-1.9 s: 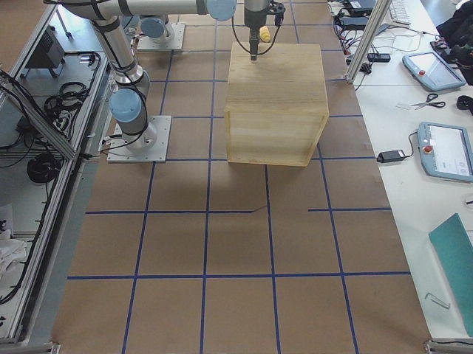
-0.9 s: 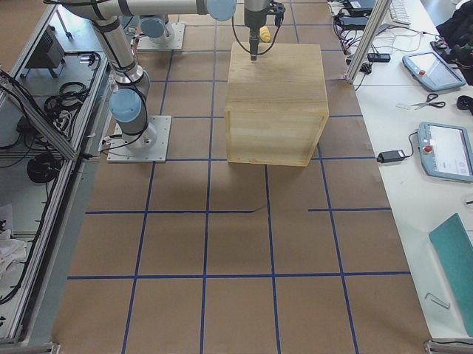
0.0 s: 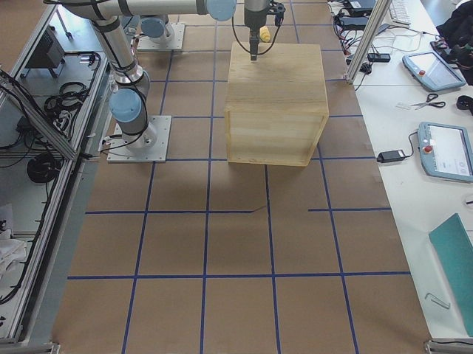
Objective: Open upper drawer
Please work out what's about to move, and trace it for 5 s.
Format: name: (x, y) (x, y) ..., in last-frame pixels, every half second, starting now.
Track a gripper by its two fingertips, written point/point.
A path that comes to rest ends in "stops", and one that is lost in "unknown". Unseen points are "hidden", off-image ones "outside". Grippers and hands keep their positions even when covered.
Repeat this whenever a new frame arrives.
robot's left gripper: outside outside/(265, 1) (268, 4)/(270, 12) (270, 16)/(272, 24) (271, 27)/(274, 36) (270, 38)/(273, 46) (268, 44)/(272, 51) (267, 48)/(271, 56) (265, 50)/(269, 58) stops

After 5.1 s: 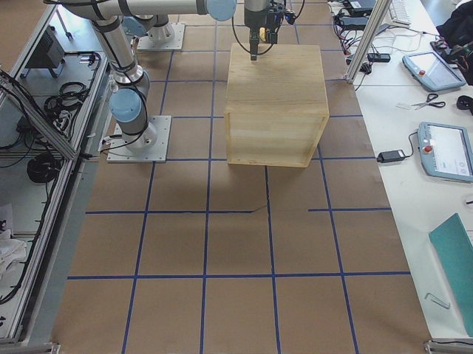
wooden upper drawer: hidden hidden hidden hidden (275, 81) (275, 77) (274, 74) stops
robot's left gripper: (266, 52)/(270, 60) (267, 50)/(270, 59) (267, 47)/(270, 56) (267, 44)/(271, 54) (269, 42)/(271, 51) (270, 36)/(273, 46) (272, 33)/(274, 43) (273, 30)/(275, 40) stops

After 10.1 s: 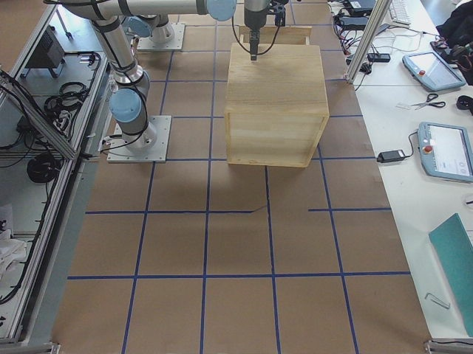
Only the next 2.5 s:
robot's left gripper: (276, 24)/(279, 34) (277, 23)/(279, 34) (277, 22)/(280, 33) (276, 18)/(279, 28) (277, 3)/(279, 13) outside

